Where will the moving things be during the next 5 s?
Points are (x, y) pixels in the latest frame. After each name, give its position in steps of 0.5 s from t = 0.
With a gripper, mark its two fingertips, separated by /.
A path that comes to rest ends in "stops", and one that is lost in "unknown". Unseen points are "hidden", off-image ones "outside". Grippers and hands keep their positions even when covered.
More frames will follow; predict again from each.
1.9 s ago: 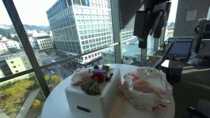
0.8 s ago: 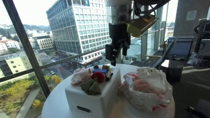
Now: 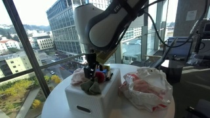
red plush radish with green leaves: (94, 84) (94, 84) (95, 83) (95, 77) (108, 61) (139, 68) (152, 77) (149, 84) (147, 86) (146, 89) (146, 89)
gripper: (101, 71)/(93, 80) (101, 71)/(94, 80) (100, 75)/(96, 81) (96, 70)/(94, 72) (110, 49)/(108, 51) (147, 54)/(145, 55) (156, 69)/(154, 71) (147, 78)/(145, 79) (146, 81)/(142, 82) (145, 62)/(137, 68) (128, 53)/(119, 60)

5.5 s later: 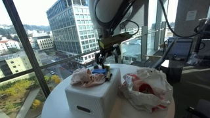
black and white marker: (109, 76) (109, 76) (109, 76) (108, 75) (114, 73) (131, 69) (143, 72) (145, 80) hidden hidden hidden
gripper: (116, 62)/(104, 68) (115, 71)/(102, 74) (112, 75)/(101, 77) (110, 77)/(107, 78) (111, 70)/(107, 71) (131, 62)/(127, 63) (149, 75)/(144, 76) (148, 82)/(144, 83) (145, 81)/(137, 83) (139, 69)/(127, 72) (120, 66)/(108, 70)

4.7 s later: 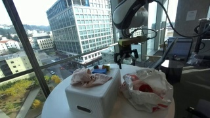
pale pink cloth: (89, 78) (89, 78) (89, 78) (90, 78) (91, 80) (92, 79) (97, 68) (115, 58) (142, 53) (157, 58) (155, 69)
gripper: (134, 66)/(121, 69) (113, 67)/(99, 70) (95, 71)/(80, 74) (94, 73)/(82, 76) (95, 78)/(87, 80) (95, 77)/(93, 78) (98, 61)/(96, 62) (120, 49)/(118, 49) (146, 42)/(144, 42) (164, 48)/(161, 48) (158, 60)/(156, 60)

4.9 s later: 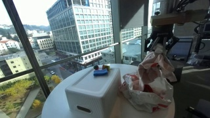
pale pink cloth: (156, 67) (152, 79) (148, 83) (146, 85) (143, 86) stops
gripper: (159, 58)/(157, 58) (156, 71)/(154, 72) (152, 76)/(150, 76) (147, 83)/(146, 83) (146, 85)/(142, 86) (147, 70)/(136, 72) (150, 65)/(138, 69) (149, 68)/(138, 73) (147, 71)/(137, 75) (145, 76)/(136, 79) (141, 79)/(138, 80)

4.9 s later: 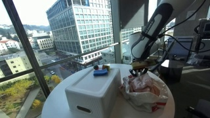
white and red plastic bag: (144, 92) (144, 90) (144, 88) (144, 86) stops
gripper: (141, 79)/(138, 80) (138, 73)/(138, 73) (136, 58)/(136, 58) (141, 58)/(136, 61) (132, 59)/(120, 63) (115, 62)/(102, 65) (109, 69)/(97, 71) (109, 71)/(99, 72) (109, 71)/(99, 73) (106, 73)/(101, 73) (106, 74)/(103, 74)

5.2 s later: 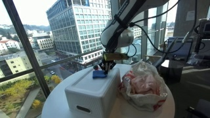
blue sponge: (100, 74) (107, 69) (121, 70) (141, 74) (141, 82) (139, 81) stops
gripper: (106, 74)/(105, 74) (110, 69)/(109, 69) (132, 63)/(131, 64) (149, 70)/(148, 71) (148, 80)/(146, 80) (147, 77)/(139, 80) (136, 63)/(125, 67) (123, 62)/(113, 68) (116, 60)/(110, 66) (113, 63)/(110, 69) (108, 66)/(107, 72)

